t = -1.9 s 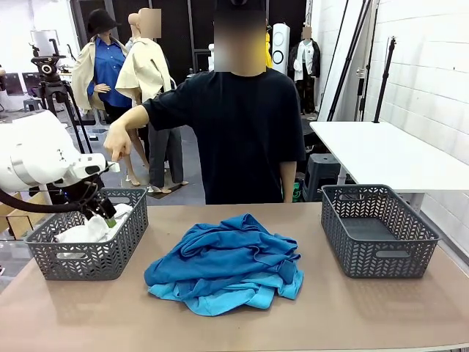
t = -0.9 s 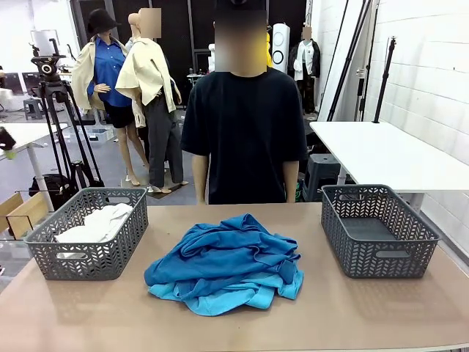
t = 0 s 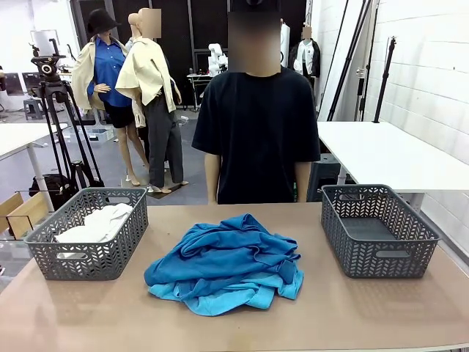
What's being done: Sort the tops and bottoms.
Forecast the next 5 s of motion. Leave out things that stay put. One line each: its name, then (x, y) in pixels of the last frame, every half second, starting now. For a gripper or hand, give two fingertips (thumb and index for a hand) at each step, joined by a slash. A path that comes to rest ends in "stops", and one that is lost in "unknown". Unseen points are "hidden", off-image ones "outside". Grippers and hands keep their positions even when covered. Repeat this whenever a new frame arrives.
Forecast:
robot's right gripper: outside outside outside (363, 108)/(338, 120) (300, 123)/(285, 132) (265, 185)/(258, 201) (253, 204)/(251, 222) (248, 226)/(247, 244) (250, 217)/(249, 236) (248, 217)/(244, 236) (249, 213)/(244, 231)

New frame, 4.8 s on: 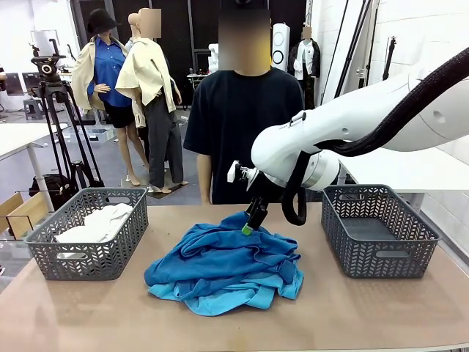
blue sweatshirt: (221, 249) (221, 249) (221, 248) (221, 248) (226, 237) (254, 200) (278, 157) (300, 114) (302, 109) (288, 124) (297, 126)
hand on the left: (210, 213)/(206, 222) (210, 213)/(206, 222) (209, 214)/(205, 223) (208, 214)/(204, 223) (208, 214)/(204, 223) (209, 214)/(205, 223) (209, 214)/(206, 223) (210, 213)/(207, 222) (210, 210)/(206, 218) (169, 150)/(161, 155) (118, 136)/(108, 144)
robot's right gripper: (248, 215)/(244, 234) (246, 214)/(242, 228) (243, 224)/(242, 228) (242, 223)/(242, 224) (248, 200)/(248, 200) (279, 129)/(279, 129) (287, 58)/(287, 59) outside outside outside outside

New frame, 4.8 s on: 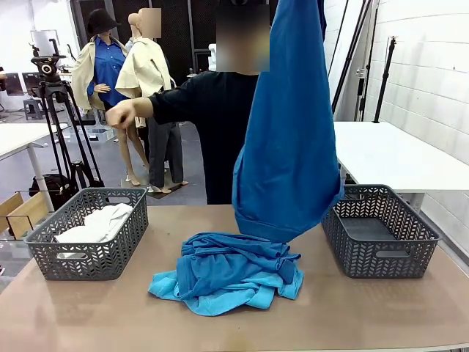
blue sweatshirt: (290, 131) (306, 119) (288, 123) (261, 123) (233, 123) (206, 123) (156, 139) (152, 153) (154, 150) (162, 143) (170, 137)
hand on the left: (121, 125)/(111, 127) (113, 154)/(102, 170) (111, 156)/(103, 173) (115, 156)/(107, 172) (118, 156)/(111, 171) stops
robot's right gripper: outside outside outside outside outside outside outside (129, 23)/(129, 24) (137, 18)/(136, 19) outside outside

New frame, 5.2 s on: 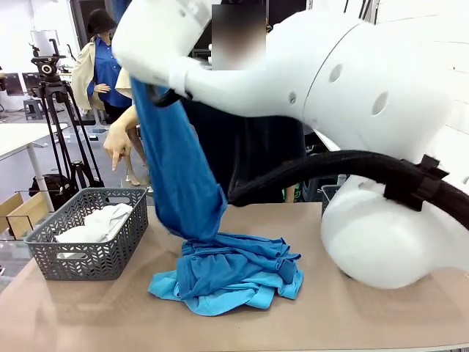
blue sweatshirt: (173, 134) (149, 137) (163, 133) (161, 136) (138, 165) (110, 210) (106, 231) (105, 233) (108, 236) (109, 238) (111, 240)
robot's right gripper: (133, 0)/(131, 1) outside (142, 3)/(141, 3) outside (102, 4)/(101, 4) (72, 82)/(70, 82) (91, 131)/(90, 131) (96, 136)/(95, 136) (103, 163)/(101, 163) (112, 211)/(111, 211) (111, 212)/(109, 212)

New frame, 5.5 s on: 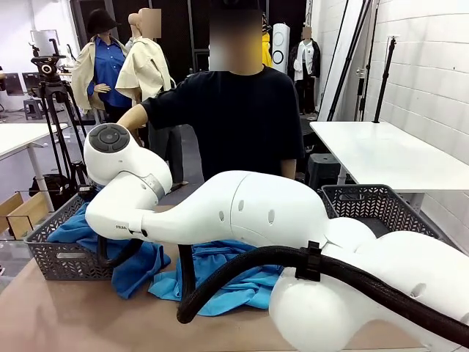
hand on the left: (114, 158)/(106, 172) (117, 157)/(109, 170) (151, 172)/(145, 181) (193, 202)/(188, 209) (202, 213)/(198, 221) (202, 213)/(198, 222) stops
robot's right gripper: (118, 203)/(102, 203) (125, 186)/(92, 185) (169, 145)/(137, 151) (205, 127)/(174, 138) (204, 132)/(174, 145) (223, 122)/(192, 131) (278, 79)/(244, 87) (316, 61)/(278, 68) (305, 68)/(268, 75) (406, 61)/(363, 71) outside/(445, 32)

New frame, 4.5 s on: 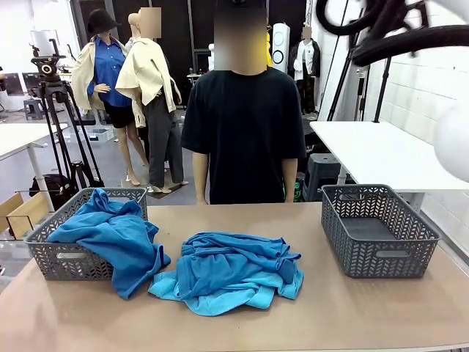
robot's left gripper: outside outside outside outside outside (24, 160)/outside (79, 144)/(59, 153) (123, 178)/(101, 181) (119, 177)/(97, 181) (188, 208)/(170, 202) (209, 236)/(196, 220)
robot's right gripper: (406, 61)/(363, 71) outside/(445, 32) outside outside/(459, 88) outside/(434, 78) outside/(428, 128) outside/(431, 160) stops

